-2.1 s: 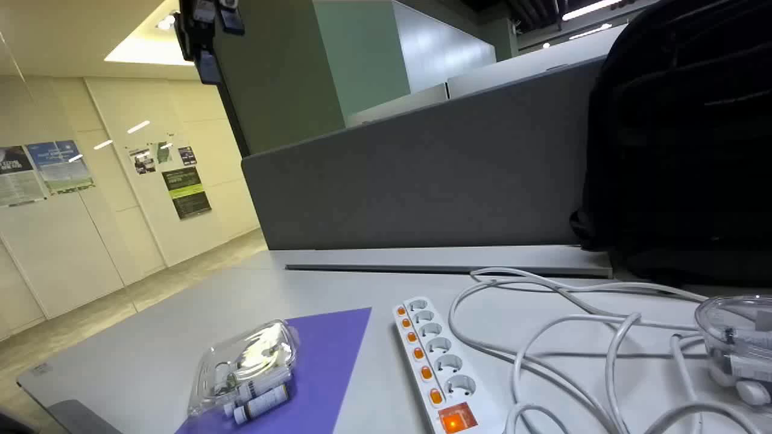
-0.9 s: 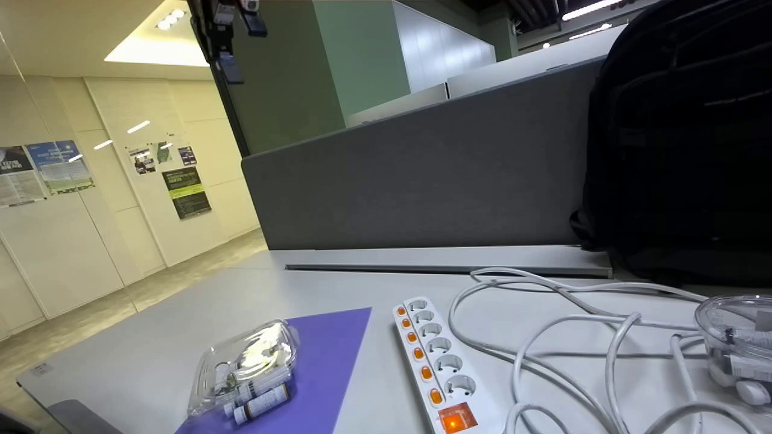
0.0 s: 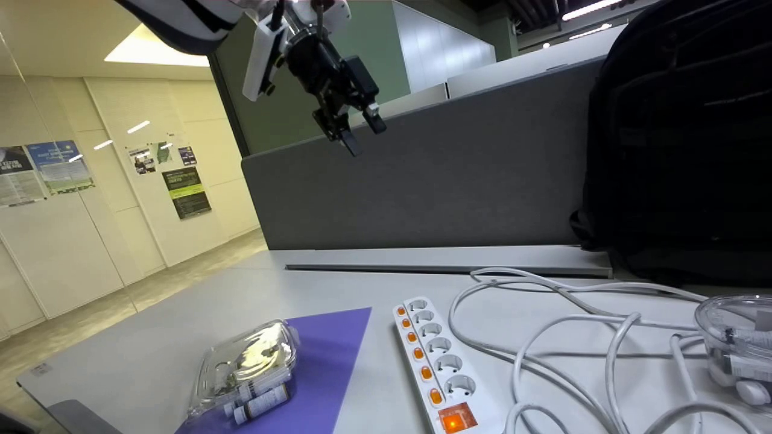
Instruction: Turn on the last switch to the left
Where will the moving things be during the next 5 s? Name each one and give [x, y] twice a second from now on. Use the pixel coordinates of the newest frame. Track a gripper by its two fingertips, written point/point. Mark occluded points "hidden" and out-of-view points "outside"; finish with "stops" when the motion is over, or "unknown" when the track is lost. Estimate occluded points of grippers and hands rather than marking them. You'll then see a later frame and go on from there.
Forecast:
gripper: [382, 130]/[360, 152] [384, 167]/[374, 173] [377, 189]/[376, 189] [378, 191]/[378, 192] [386, 210]/[385, 210] [389, 237]/[389, 237] [390, 258]/[390, 258] [387, 281]/[386, 281] [387, 288]/[387, 288] [394, 296]/[394, 296] [396, 305]/[396, 305]

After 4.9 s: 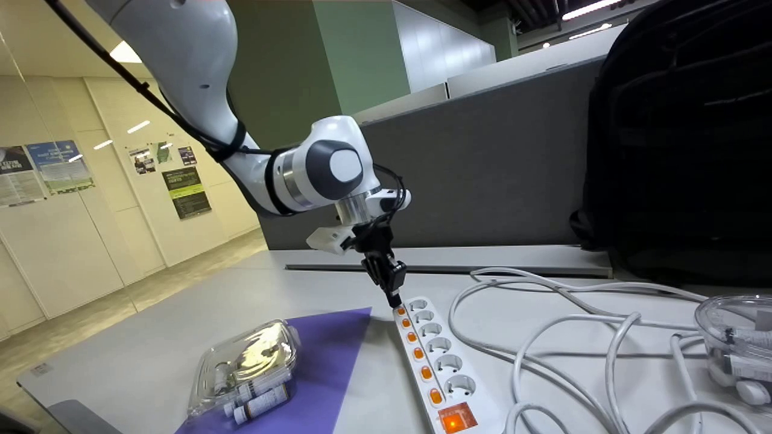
gripper: [396, 304]/[396, 304] [396, 306]/[396, 306] [397, 298]/[397, 298] [394, 291]/[394, 291] [392, 302]/[391, 301] [395, 302]/[395, 302] [403, 304]/[403, 304] [403, 303]/[402, 303] [403, 303]/[402, 303] [402, 303]/[402, 303] [386, 308]/[377, 304]

